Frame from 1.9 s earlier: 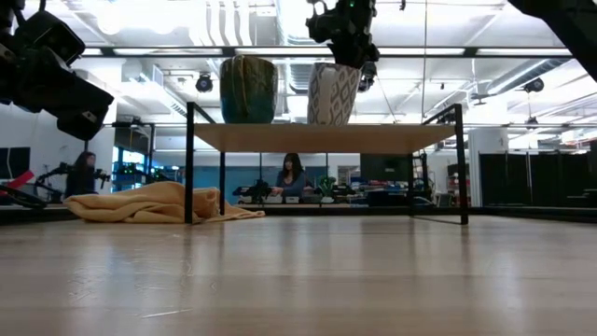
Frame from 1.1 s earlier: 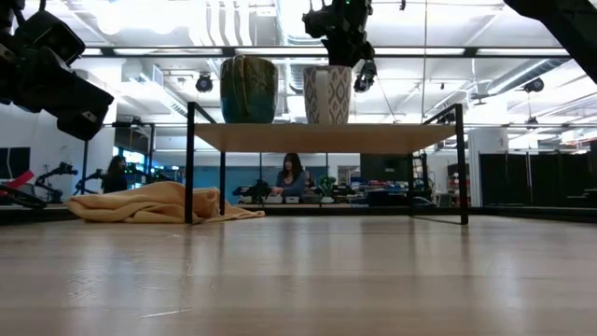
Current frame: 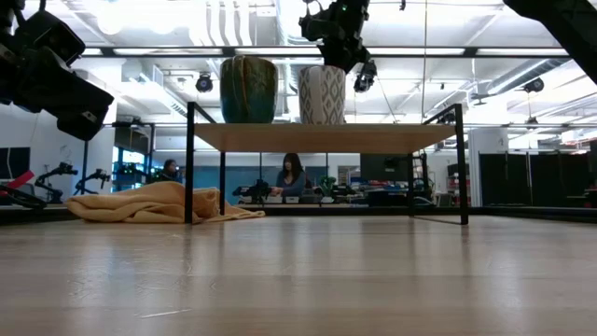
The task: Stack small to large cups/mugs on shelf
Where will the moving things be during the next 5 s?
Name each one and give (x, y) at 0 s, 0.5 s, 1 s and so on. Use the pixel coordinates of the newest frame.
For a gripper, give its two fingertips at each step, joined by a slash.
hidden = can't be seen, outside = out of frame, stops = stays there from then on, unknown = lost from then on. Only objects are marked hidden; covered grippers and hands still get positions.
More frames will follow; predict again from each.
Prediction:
robot's right gripper: (333, 85)/(336, 86) (327, 74)/(334, 76) (327, 36)/(333, 41) (300, 37)/(300, 37) (307, 55)/(307, 55) (311, 58)/(311, 58) (308, 59)/(308, 59) (309, 63)/(309, 63) (316, 66)/(316, 66) (303, 48)/(303, 48) outside

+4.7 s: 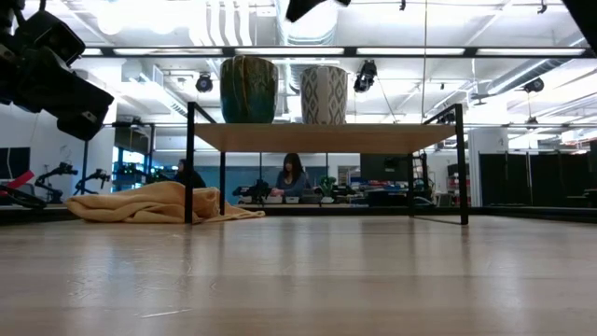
robot's right gripper: (297, 13)/(297, 13) outside outside outside outside outside outside outside outside outside outside

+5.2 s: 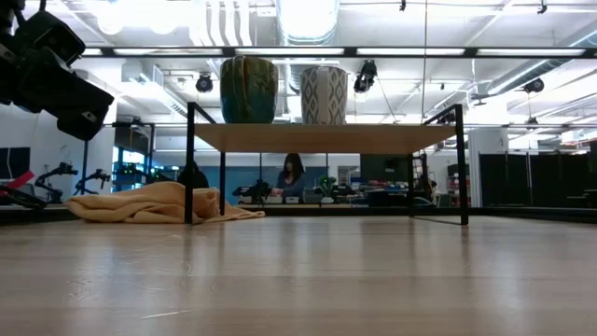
red mug: hidden hidden hidden hidden (411, 30) (407, 64) (395, 94) (396, 97) (397, 99) stops
robot's right gripper: outside outside outside outside (443, 27)/(443, 27) (436, 58)/(437, 58) (422, 87)/(423, 87) (424, 92)/(424, 92) stops

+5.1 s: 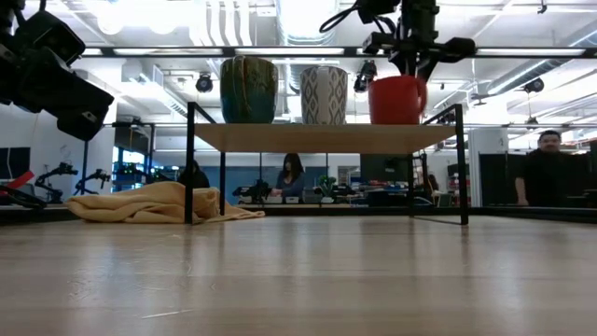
robot's right gripper: (418, 94)/(424, 95) (412, 92)/(429, 93) (417, 87)/(430, 89) (393, 51)/(399, 54) (363, 62)/(363, 62) (363, 73)/(363, 73) (375, 76)/(375, 76) (377, 77)/(377, 77) (374, 76)/(374, 76) (372, 87)/(373, 88) (372, 86)/(372, 86)

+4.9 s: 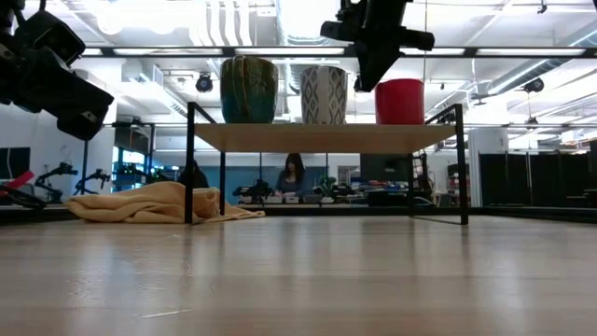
robot's right gripper: (372, 88)/(372, 88) (370, 76)/(370, 76) (380, 83)/(380, 83) (391, 82)/(391, 82) (399, 80)/(399, 80) (389, 40)/(390, 40) (410, 72)/(410, 72) (408, 101)/(408, 101) (402, 112)/(402, 112) (409, 110)/(409, 110) (382, 12)/(383, 13)

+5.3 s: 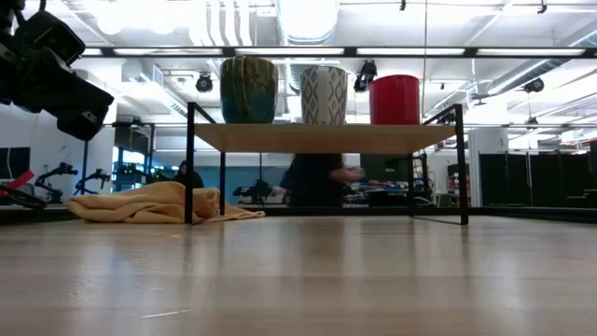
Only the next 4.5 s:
robot's right gripper: outside outside outside outside (494, 54)/(494, 54) (497, 85)/(497, 85) stops

